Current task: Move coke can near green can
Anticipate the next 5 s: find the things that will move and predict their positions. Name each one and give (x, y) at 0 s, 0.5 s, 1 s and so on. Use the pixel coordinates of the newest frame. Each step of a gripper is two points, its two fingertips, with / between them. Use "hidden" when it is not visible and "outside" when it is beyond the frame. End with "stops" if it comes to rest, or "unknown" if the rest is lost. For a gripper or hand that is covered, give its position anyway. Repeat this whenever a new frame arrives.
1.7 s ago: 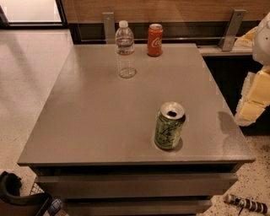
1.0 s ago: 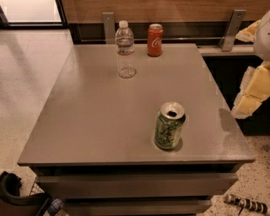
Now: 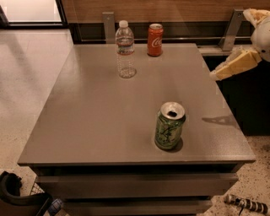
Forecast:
robot gripper with yellow fingers: (212, 76)/(244, 12) (201, 66)/(235, 9) (187, 56)/(220, 9) (171, 46)/(201, 10) (161, 42)/(190, 13) (153, 41)/(181, 18) (149, 40)/(177, 20) (146, 40)/(173, 22) (143, 40)/(164, 25) (141, 39)/(154, 28) (140, 38)/(147, 31)

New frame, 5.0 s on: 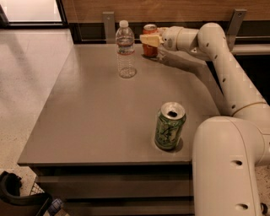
red coke can: (150, 41) (149, 41) (154, 39) (164, 37) (178, 37) (191, 37) (200, 47) (205, 63) (205, 82) (202, 102) (202, 114)
robot gripper with yellow fingers: (140, 38)/(147, 31) (140, 38)/(146, 31) (145, 36)/(151, 29) (155, 34)/(161, 26) (168, 33)/(175, 26) (180, 33)/(188, 25) (190, 43)/(197, 34) (194, 60)/(201, 49) (192, 79)/(200, 67) (189, 100)/(198, 87) (189, 113)/(198, 98)

